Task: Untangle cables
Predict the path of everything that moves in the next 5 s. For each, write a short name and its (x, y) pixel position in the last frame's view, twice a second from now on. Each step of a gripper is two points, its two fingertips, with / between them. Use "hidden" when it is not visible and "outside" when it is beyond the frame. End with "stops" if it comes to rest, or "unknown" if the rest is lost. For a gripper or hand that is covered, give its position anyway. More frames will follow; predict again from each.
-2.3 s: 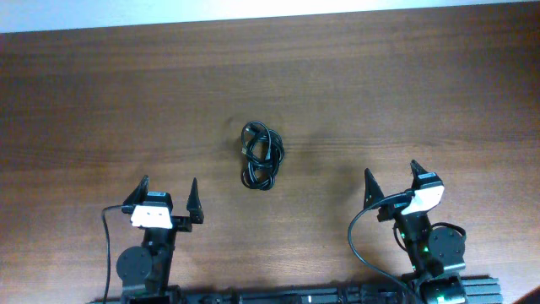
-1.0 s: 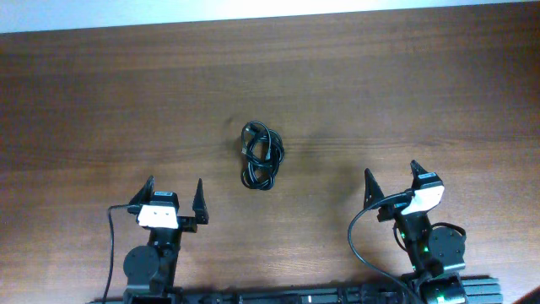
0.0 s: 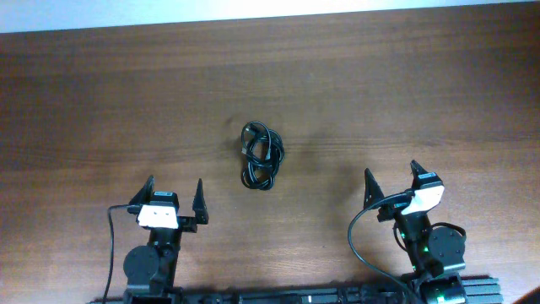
robot's left gripper: (155, 176)/(200, 180) (155, 176)/(200, 180) (155, 176)/(200, 180) (155, 176)/(200, 180) (155, 177)/(200, 180) (150, 181)/(197, 185) (162, 166)/(207, 174) (186, 142)/(226, 153) (222, 135)/(257, 147) (228, 134)/(262, 143) (228, 142)/(265, 144)

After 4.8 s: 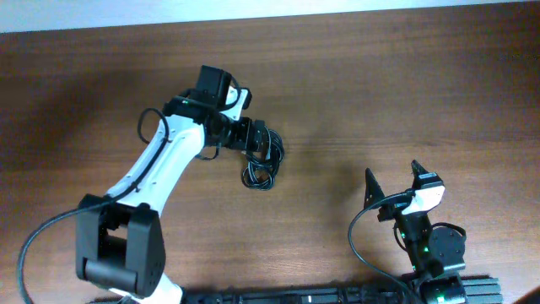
black cable bundle: (262, 155) (262, 155) (262, 156) (259, 158) (270, 145) (284, 131) (293, 128) (306, 131) (308, 124) (310, 123) (318, 133)
robot's left gripper: (230, 137)/(266, 140) (227, 147)/(258, 147) (235, 147)/(268, 149) (247, 152)/(251, 153) (254, 151)/(255, 151) (282, 117)/(283, 117) (284, 114)/(285, 115) (304, 114)/(304, 116) (304, 114)/(305, 115) (289, 111)/(290, 112) (308, 127)/(309, 127)
robot's right gripper: (368, 170)/(410, 163) (368, 170)/(410, 163) (368, 170)/(410, 163) (368, 170)/(410, 163) (368, 170)/(410, 163) (368, 170)/(410, 163) (355, 178)/(393, 163) (361, 184)/(403, 164) (337, 191)/(368, 155) (341, 178)/(368, 146) (347, 168)/(372, 144)

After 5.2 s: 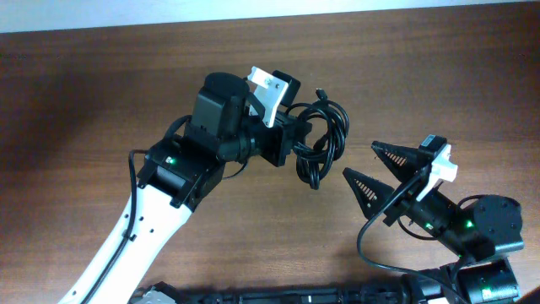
black cable bundle: (321, 138) (333, 132) (345, 127) (356, 122) (348, 113) (328, 104) (332, 117) (349, 135) (349, 132) (336, 115) (333, 114)
robot's left gripper: (308, 126)/(309, 127) (320, 107)/(321, 107) (343, 115)/(344, 116) (336, 111)/(338, 112) (330, 110)/(331, 109) (289, 80)/(291, 80) (317, 102)/(318, 103) (341, 124)/(342, 125) (337, 118)/(339, 119) (317, 99)/(318, 100) (310, 95)/(312, 96)
robot's right gripper: (346, 170)/(370, 145) (345, 172)/(368, 146) (356, 160)/(358, 158) (359, 157)/(359, 156) (371, 152)/(371, 152) (364, 155)/(394, 149) (349, 167)/(378, 146) (352, 166)/(365, 154) (359, 159)/(360, 159) (355, 163)/(355, 162) (355, 165)/(378, 152)

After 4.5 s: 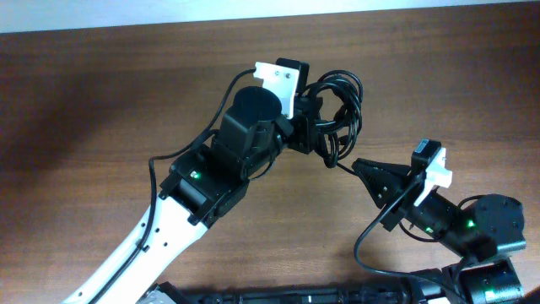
black cable bundle: (336, 115) (333, 114) (333, 112) (334, 110) (336, 109) (340, 111) (346, 115) (350, 117) (340, 112) (343, 121) (348, 125)
robot's left gripper: (317, 99)/(318, 100) (310, 95)/(312, 96) (314, 98)/(316, 99) (329, 106)/(331, 107) (322, 97)/(324, 97) (318, 93)/(320, 94) (334, 106)/(336, 107) (332, 104)/(333, 104) (318, 99)/(320, 99) (321, 106)/(322, 107) (328, 111)/(330, 111)
robot's right gripper: (355, 163)/(355, 162) (355, 165)/(378, 152) (341, 182)/(359, 154) (341, 176)/(360, 153) (332, 173)/(347, 150) (332, 175)/(346, 150) (336, 166)/(342, 155) (339, 161)/(339, 161) (339, 160)/(354, 145) (342, 156)/(354, 145) (339, 161)/(346, 151)

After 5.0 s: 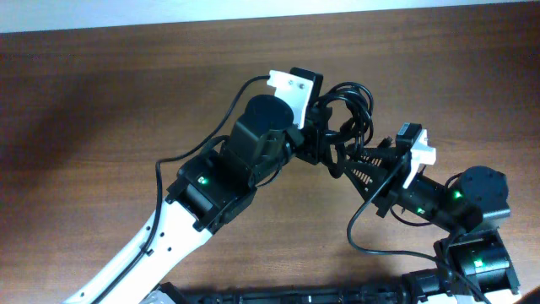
black cable bundle: (348, 125) (348, 130) (347, 125) (331, 104) (317, 98) (325, 124) (337, 149) (341, 149) (347, 134) (355, 119) (358, 111)
robot's left gripper: (328, 111)/(330, 111) (330, 119)/(332, 120) (329, 108)/(330, 108) (311, 91)/(313, 91) (295, 86)/(297, 86) (302, 103)/(303, 104) (327, 134)/(328, 136) (310, 111)/(339, 150) (242, 103)/(292, 115) (253, 107)/(299, 123) (286, 105)/(321, 145)
robot's right gripper: (339, 161)/(346, 151) (341, 158)/(341, 157) (334, 172)/(334, 172) (345, 156)/(347, 154) (349, 151)/(369, 142) (338, 159)/(361, 141) (335, 166)/(348, 147) (342, 156)/(342, 156) (357, 134)/(357, 134) (361, 125)/(362, 125) (365, 120)/(365, 120)

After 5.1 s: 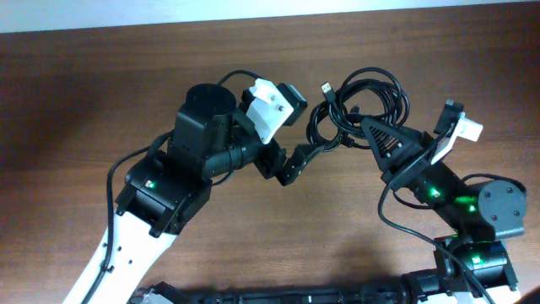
black cable bundle: (359, 110) (354, 114) (349, 119) (344, 123) (321, 98) (312, 96) (323, 110) (327, 119) (329, 122) (332, 125) (326, 117)
robot's left gripper: (289, 105)/(323, 146) (296, 92)/(330, 138) (299, 92)/(317, 114) (314, 111)/(314, 112) (288, 91)/(289, 92) (280, 89)/(281, 89) (293, 104)/(294, 105) (299, 111)/(300, 112) (299, 113)/(300, 114) (309, 122)/(309, 123) (297, 110)/(297, 111)
robot's right gripper: (365, 120)/(365, 120) (355, 135)/(355, 134) (349, 143)/(349, 143) (344, 137)/(344, 136) (339, 143)/(342, 130) (351, 122)/(361, 114) (364, 132)/(375, 115) (360, 133)/(371, 116) stops

